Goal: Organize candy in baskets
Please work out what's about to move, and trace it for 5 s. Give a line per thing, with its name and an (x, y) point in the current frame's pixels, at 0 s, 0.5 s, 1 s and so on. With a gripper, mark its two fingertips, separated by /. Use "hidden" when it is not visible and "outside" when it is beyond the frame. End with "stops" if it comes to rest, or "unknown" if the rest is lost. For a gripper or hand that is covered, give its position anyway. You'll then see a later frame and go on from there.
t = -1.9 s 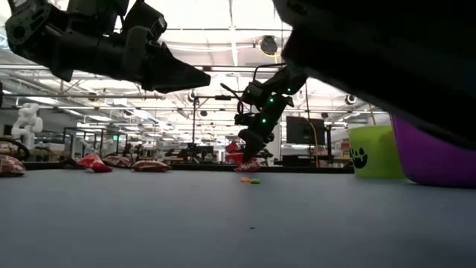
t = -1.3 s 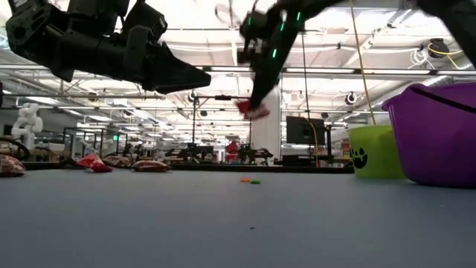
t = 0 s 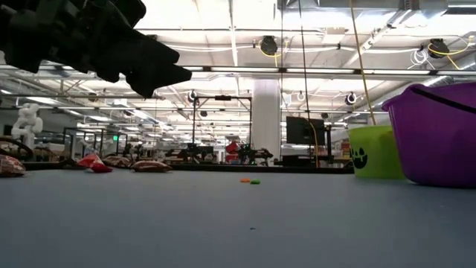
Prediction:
red Skittles packet: hidden hidden hidden hidden hidden hidden hidden hidden hidden (168, 11) (184, 11)
robot's left gripper: (188, 73)/(173, 54) (189, 63)/(172, 42) (180, 58)/(162, 33) outside outside outside outside outside (30, 63)/(21, 60) outside outside
robot's right gripper: outside outside outside outside (325, 2)/(335, 1) (326, 5)/(335, 4) (325, 4)/(335, 4) (322, 9)/(332, 11) (317, 32)/(325, 34) (265, 58)/(264, 54) outside/(220, 4)

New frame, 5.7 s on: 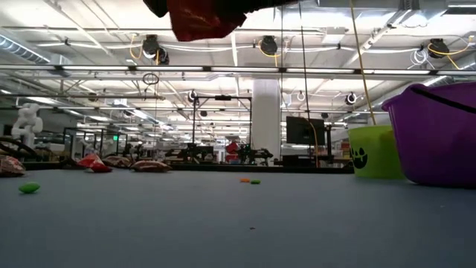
robot's left gripper: outside outside (209, 3)/outside (210, 43)/(193, 15) (215, 45)/(199, 19) (134, 37)/outside outside outside outside (66, 62)/(63, 61) (194, 13)/(195, 11)
robot's right gripper: (223, 6)/(223, 7) outside outside outside outside outside outside outside outside (350, 21)/(346, 26) (296, 81)/(299, 72)

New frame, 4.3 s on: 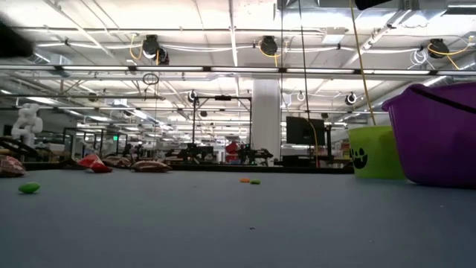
red Skittles packet: hidden (164, 42) (206, 27) (205, 35) (210, 28) (220, 15) hidden hidden hidden hidden hidden
robot's left gripper: outside (163, 33)/(163, 31) (201, 15)/(201, 13) (206, 19)/(207, 17) (205, 21)/(206, 17) outside outside outside outside (192, 22)/(189, 10) (156, 109)/(160, 118)
robot's right gripper: outside/(359, 8) (322, 62)/(321, 55) (254, 65)/(259, 63) (214, 50)/(224, 53) (218, 54)/(219, 54) outside outside outside outside outside outside/(380, 1)

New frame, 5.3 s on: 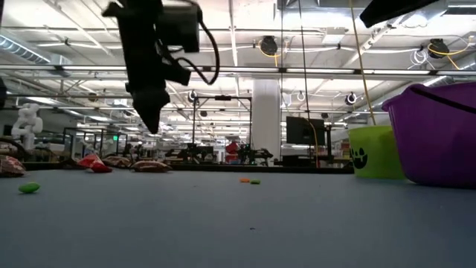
brown candy packet: (151, 167) (151, 167) (151, 167) (152, 167) (186, 123) (245, 28) (251, 19) (257, 10) (309, 22) (360, 34) (391, 41)
robot's left gripper: (151, 124)/(154, 133) (155, 135)/(158, 141) (146, 157)/(149, 162) (150, 167)/(150, 170) (184, 123)/(185, 124) (246, 33)/(245, 31) (262, 2)/outside outside outside (214, 57)/(200, 45) (221, 53)/(209, 38)
robot's right gripper: (363, 22)/(366, 25) (350, 38)/(355, 36) (350, 38)/(355, 36) (351, 42)/(356, 41) (339, 30)/(344, 28) (328, 15)/(335, 16) outside outside outside (319, 1)/(319, 2) (411, 40)/(412, 41)

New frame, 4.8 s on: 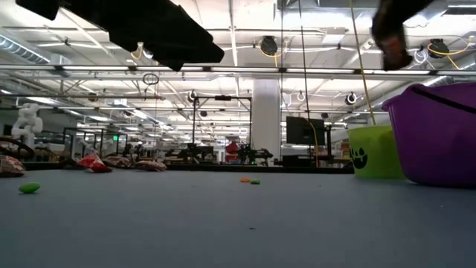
robot's left gripper: (219, 54)/(207, 40) (223, 54)/(212, 40) (223, 55)/(212, 41) (235, 50)/(226, 34) (137, 97)/(124, 88) (178, 55)/(167, 38) (129, 114)/(116, 94) (58, 124)/(35, 130) (32, 142)/outside (20, 158)/outside (9, 170)/outside
robot's right gripper: (383, 34)/(383, 34) (422, 59)/(422, 60) (435, 76)/(435, 75) outside (315, 44)/(307, 53) (303, 84)/(299, 85) stops

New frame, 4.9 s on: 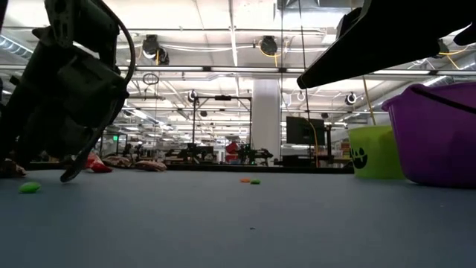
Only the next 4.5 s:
brown candy packet: (8, 166) (33, 158) (119, 130) (225, 36) (240, 27) (255, 19) (269, 10) hidden (390, 20) (418, 63)
robot's left gripper: (13, 169)/outside (28, 162)/(17, 164) (128, 126)/(120, 128) (238, 11)/(233, 1) outside outside outside (191, 27)/(168, 7) (214, 39)/(206, 24) (216, 40)/(209, 25)
robot's right gripper: (304, 84)/(300, 85) (307, 84)/(301, 88) (317, 110)/(312, 111) (302, 101)/(303, 113) (262, 67)/(266, 79) (264, 65)/(264, 66) (260, 54)/(260, 55) (308, 8)/(307, 9) (398, 38)/(399, 38) (449, 90)/(450, 90)

